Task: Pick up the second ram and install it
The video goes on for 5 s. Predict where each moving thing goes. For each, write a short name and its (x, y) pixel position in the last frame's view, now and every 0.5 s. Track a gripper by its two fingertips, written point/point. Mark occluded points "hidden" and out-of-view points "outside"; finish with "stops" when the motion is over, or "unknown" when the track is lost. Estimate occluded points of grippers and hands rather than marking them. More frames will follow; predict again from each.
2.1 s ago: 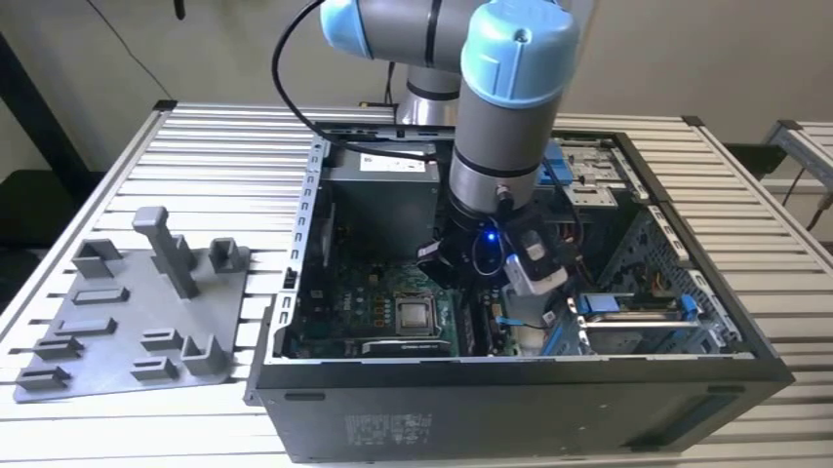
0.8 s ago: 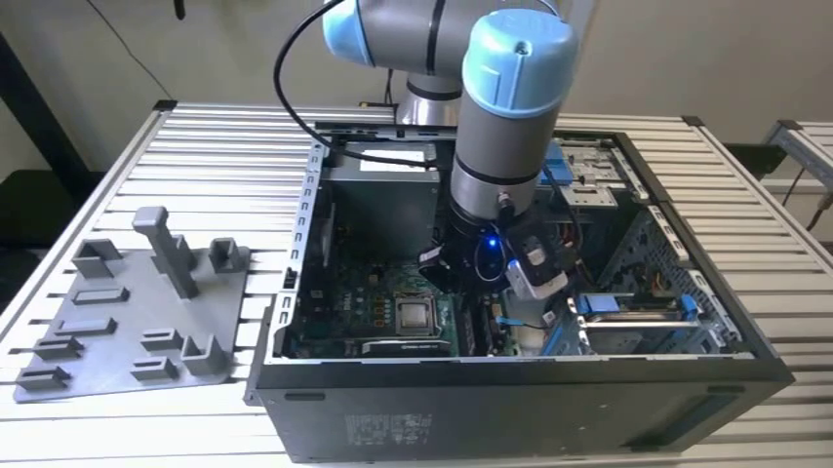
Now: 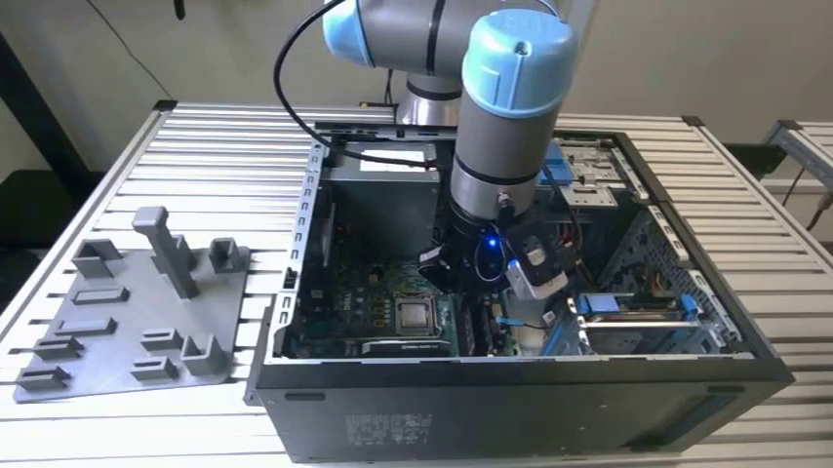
gripper: (470, 306)/(467, 306) (474, 306)/(464, 306) (474, 302)/(465, 303) (477, 291)/(467, 291) (480, 281)/(469, 282) stops

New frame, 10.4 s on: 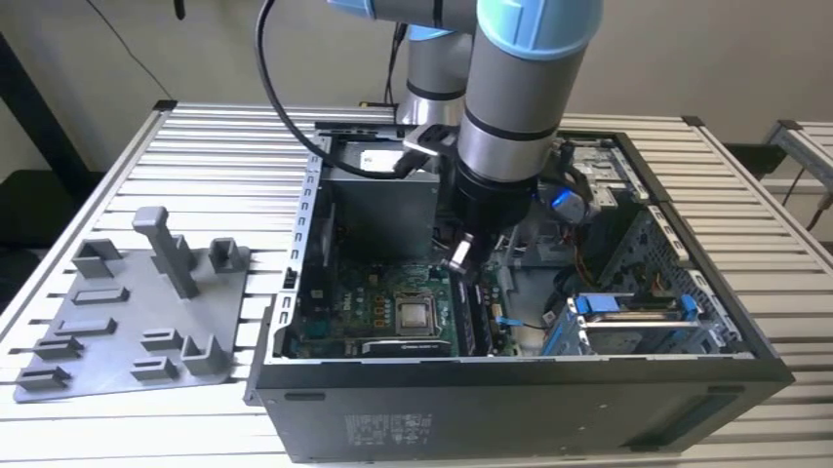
gripper: (471, 280)/(470, 280) (470, 280)/(470, 281) (470, 281)/(470, 282) (469, 282)/(469, 283) (469, 283)/(469, 283) (469, 284)/(469, 285) (471, 288)/(471, 288) (471, 289)/(471, 289) (471, 291)/(471, 292) (471, 294)/(471, 294) (470, 298)/(470, 299)

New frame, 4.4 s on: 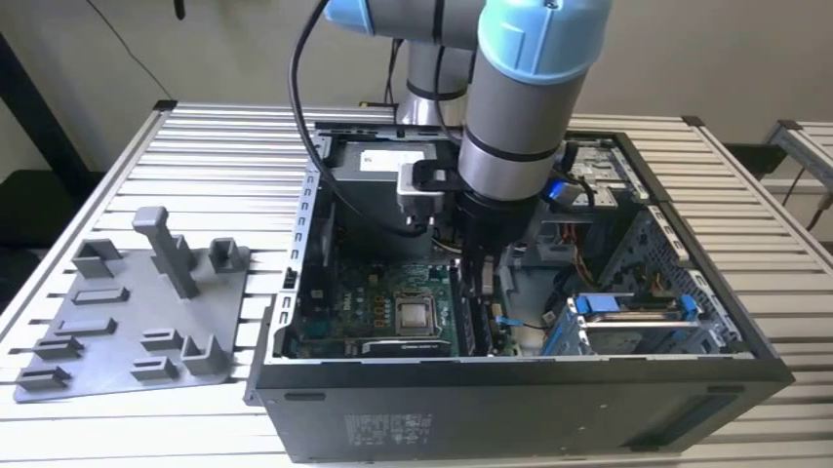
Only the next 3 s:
gripper: (471, 293)/(471, 293) (470, 298)/(470, 298) (469, 302)/(469, 302) (468, 306)/(468, 306) (470, 296)/(470, 297) (473, 285)/(473, 285) (476, 274)/(476, 275)

